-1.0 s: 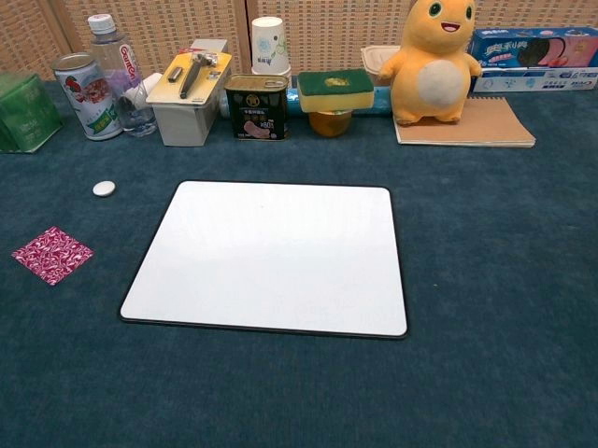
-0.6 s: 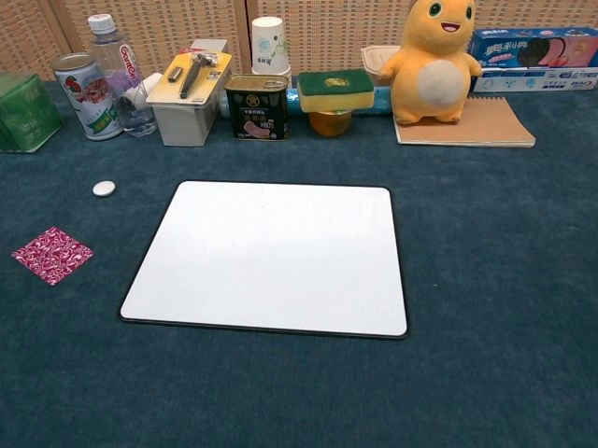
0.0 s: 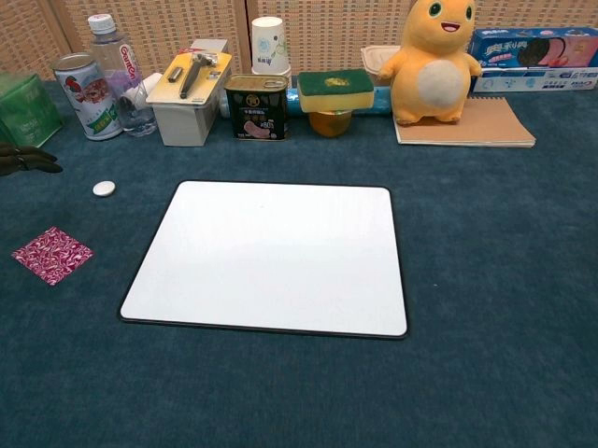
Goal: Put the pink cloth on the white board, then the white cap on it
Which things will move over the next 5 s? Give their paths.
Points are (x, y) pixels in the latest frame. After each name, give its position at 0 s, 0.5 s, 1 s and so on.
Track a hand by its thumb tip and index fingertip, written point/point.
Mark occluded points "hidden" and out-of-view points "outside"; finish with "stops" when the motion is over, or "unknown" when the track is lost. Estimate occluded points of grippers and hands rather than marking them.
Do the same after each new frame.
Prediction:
pink patterned cloth: (52, 255) (52, 255) (52, 255) (52, 255) (52, 255) (52, 252) (82, 221) (166, 210) (241, 237) (269, 247) (269, 247)
five-fingered robot hand: (0, 247)/(61, 170) (0, 261)/(65, 200) (10, 272)/(71, 214) (24, 275)/(76, 225) (30, 277)/(72, 237) (33, 271)/(71, 233) (62, 240)/(98, 201) (144, 225)/(183, 178) (211, 244)/(260, 176) (192, 230)/(244, 148) (102, 194)/(145, 121)

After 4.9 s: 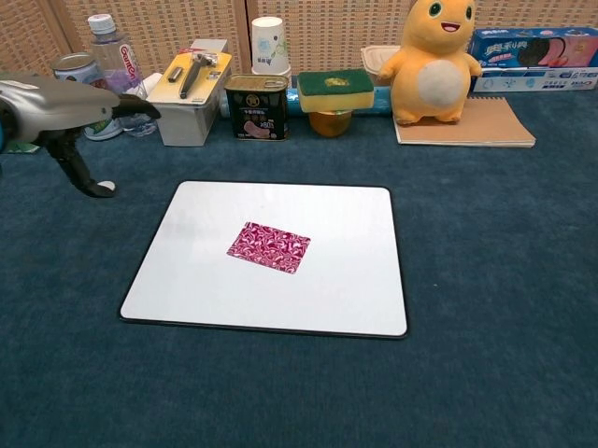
round white cap: (104, 189) (104, 189) (104, 189) (104, 189) (104, 189) (102, 189) (138, 191) (216, 214) (257, 232) (260, 239) (260, 240)
five-fingered robot hand: (112, 194)/(158, 117) (61, 194)/(95, 137) (83, 196)/(105, 163) (96, 198)/(112, 172) (99, 202)/(109, 180) (99, 200)/(106, 181) (134, 202)/(144, 183) (209, 226)/(223, 203) (252, 245)/(261, 220) (256, 248)/(294, 180) (167, 187)/(222, 82)

